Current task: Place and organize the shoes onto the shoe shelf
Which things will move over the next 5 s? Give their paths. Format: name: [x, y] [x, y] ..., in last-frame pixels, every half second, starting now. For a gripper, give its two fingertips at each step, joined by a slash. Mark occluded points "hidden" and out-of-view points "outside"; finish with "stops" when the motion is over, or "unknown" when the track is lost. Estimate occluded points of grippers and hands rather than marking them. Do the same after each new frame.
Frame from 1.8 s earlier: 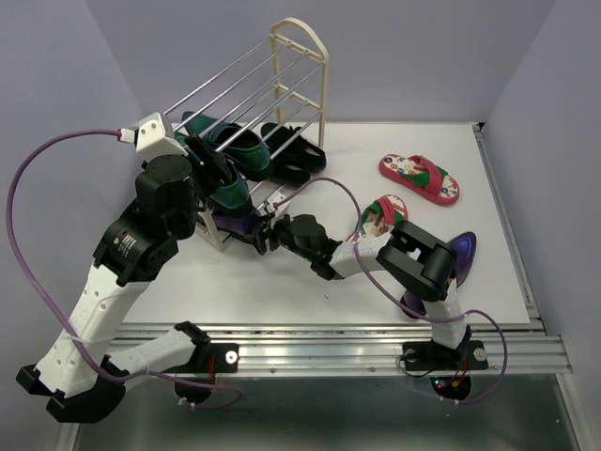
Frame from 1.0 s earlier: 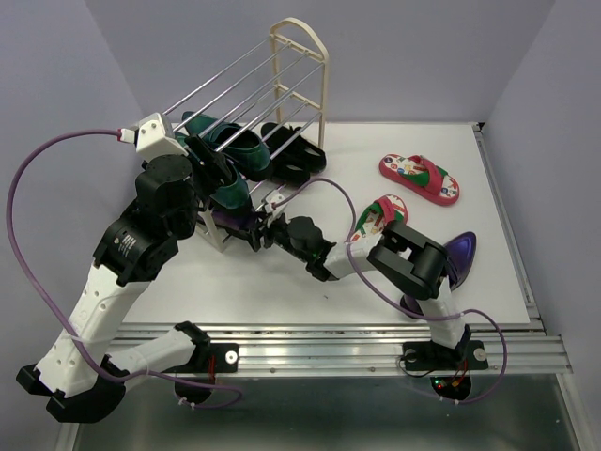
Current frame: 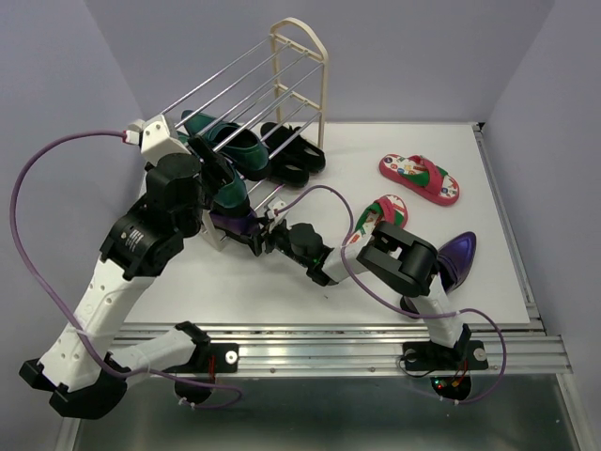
robot's left gripper: [197, 169]/[221, 157] [170, 169]/[194, 151] [178, 173]/[201, 158] [186, 165]/[195, 160] [187, 165]/[196, 160] [186, 165]/[196, 159] [186, 165]/[195, 159] [186, 165]/[195, 160] [186, 165]/[195, 160] [183, 169]/[195, 163] [166, 157]/[195, 143]
robot's right gripper: [241, 233]/[256, 219] [241, 234]/[256, 219] [241, 234]/[256, 219] [241, 234]/[256, 219] [237, 227]/[252, 213] [234, 226]/[249, 213] [234, 230]/[249, 216] [231, 233]/[248, 217] [236, 242]/[258, 221] [284, 213]/[316, 203] [387, 205]/[420, 218]

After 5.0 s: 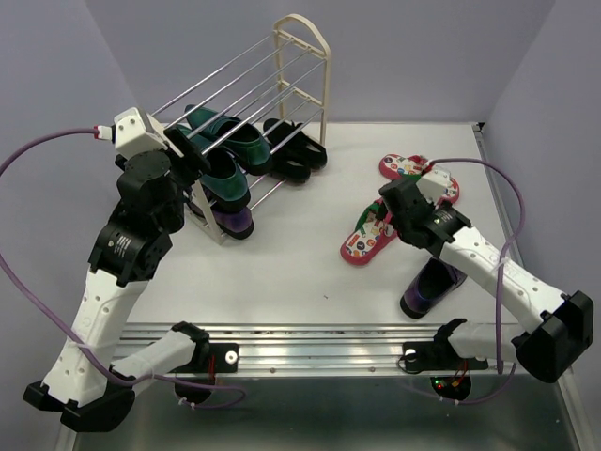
purple loafer: [439, 275] [439, 275] [444, 281] [399, 196] [323, 228] [300, 257] [300, 257] [300, 257] [300, 258] [309, 241] [302, 220]
robot's left gripper: [166, 157]/[195, 143] [160, 152]/[190, 138] [161, 152]/[191, 138] [151, 149]/[181, 135] [150, 149]/[180, 134] [151, 150]/[181, 135] stops
robot's right gripper: [389, 208]/[421, 222] [408, 259]/[434, 279] [418, 272]/[418, 272] [378, 215]/[378, 215] [321, 250]/[321, 250] [299, 279]/[312, 263] [310, 249]/[333, 234] [327, 267]/[341, 259] [339, 263]/[340, 263] [347, 238]/[348, 238] [340, 220]/[340, 220]

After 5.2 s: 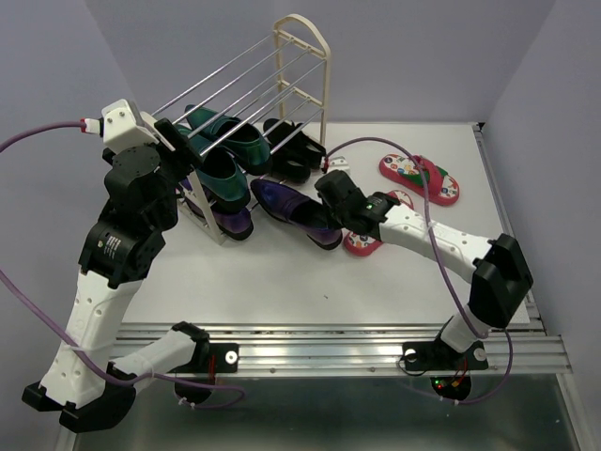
purple loafer: [297, 213] [277, 197] [262, 190] [254, 188] [247, 184] stops
red patterned flip-flop: [378, 223] [378, 223] [378, 223] [378, 223] [378, 223] [378, 223] [378, 223] [378, 223] [378, 223] [374, 222] [357, 219]
robot's left gripper: [155, 150]/[185, 136] [155, 152]/[185, 138] [150, 154]/[180, 139] [149, 155]/[179, 140] [148, 159]/[178, 143] [148, 159]/[178, 144] [149, 160]/[179, 144] [152, 157]/[182, 142] [158, 151]/[188, 137] [162, 151]/[192, 137] [189, 145]/[219, 136]
robot's right gripper: [333, 214]/[333, 214] [310, 197]/[310, 197] [294, 190]/[295, 190] [286, 187]/[286, 187] [279, 186]/[279, 186] [275, 181]/[275, 181] [265, 177]/[277, 176] [311, 167]/[331, 168] [389, 205]/[419, 216] [379, 224]/[398, 230] [371, 218]/[372, 218]

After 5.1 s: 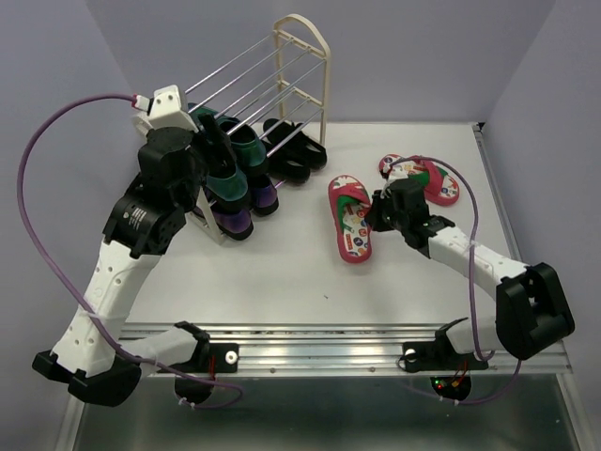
red patterned flip-flop: [350, 218] [350, 228] [349, 233] [349, 233] [354, 180] [358, 128] [304, 74] [285, 60] [271, 53] [267, 61] [266, 68]
robot's left gripper: [199, 144]/[228, 136] [282, 169]/[310, 170] [321, 209]/[345, 210] [329, 227]/[347, 228] [336, 220]/[336, 220] [347, 127]/[347, 127] [287, 74]/[287, 74] [269, 60]/[269, 60] [262, 61]/[262, 61] [254, 63]/[257, 59] [252, 63]/[261, 49]
robot's right gripper: [364, 217]/[365, 217] [353, 228]/[376, 225] [393, 188]/[423, 198] [416, 183]/[447, 197] [417, 184]/[448, 198] [440, 185]/[470, 206] [431, 187]/[461, 206] [427, 187]/[456, 205] stops

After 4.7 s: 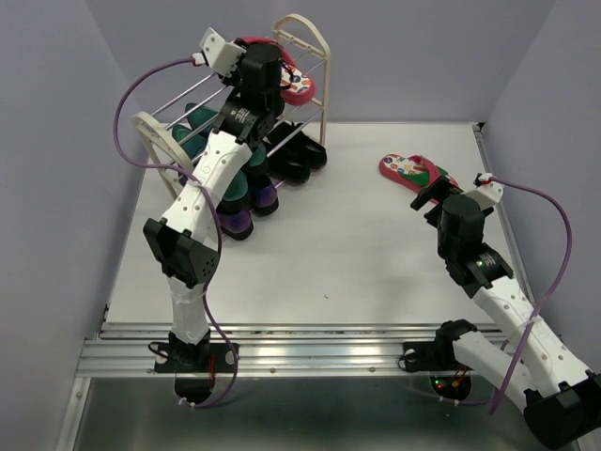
red patterned flip-flop: [420, 179] [420, 179] [420, 179] [418, 179] [401, 189] [358, 228] [358, 243] [358, 243] [358, 243] [359, 243] [355, 232]
robot's left gripper: [251, 65]/[258, 52] [251, 63]/[266, 44] [232, 69]/[254, 50] [246, 138]/[273, 129] [239, 140]/[265, 132] [287, 159]/[311, 159] [333, 220]/[360, 231] [332, 238]/[355, 252] [334, 230]/[353, 243] [347, 225]/[352, 228] [346, 217]/[349, 219]
robot's right gripper: [424, 189]/[452, 206] [421, 190]/[450, 208] [416, 177]/[443, 195] [414, 165]/[434, 181] [422, 183]/[422, 183] [373, 217]/[373, 217] [383, 202]/[412, 207] [417, 185]/[448, 198] [416, 187]/[446, 201] stops

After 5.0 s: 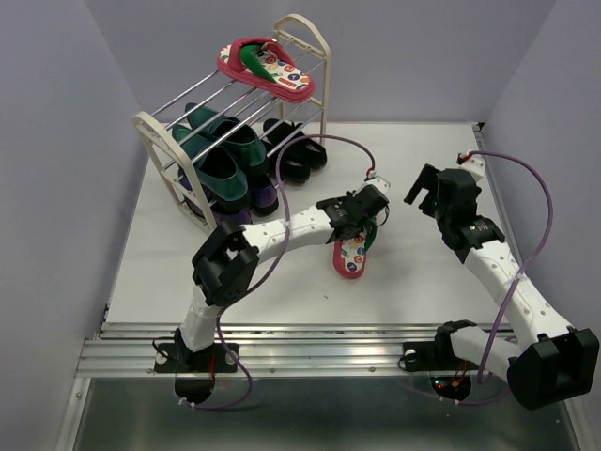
red patterned flip-flop: [354, 237] [374, 164] [314, 102] [240, 58] [232, 66] [232, 75] [228, 77] [221, 71] [225, 78] [233, 84] [235, 88]
robot's left gripper: [346, 220]/[349, 221] [348, 148]/[352, 150] [279, 96]/[284, 95] [210, 71]/[214, 68] [201, 77]/[205, 74] [206, 84]/[209, 81] [203, 88]/[206, 85] [194, 82]/[197, 79] [196, 89]/[200, 86] [208, 94]/[211, 91] [201, 95]/[221, 77]
robot's right gripper: [413, 189]/[443, 202] [439, 179]/[468, 199] [439, 181]/[468, 201] [437, 181]/[466, 201] stops

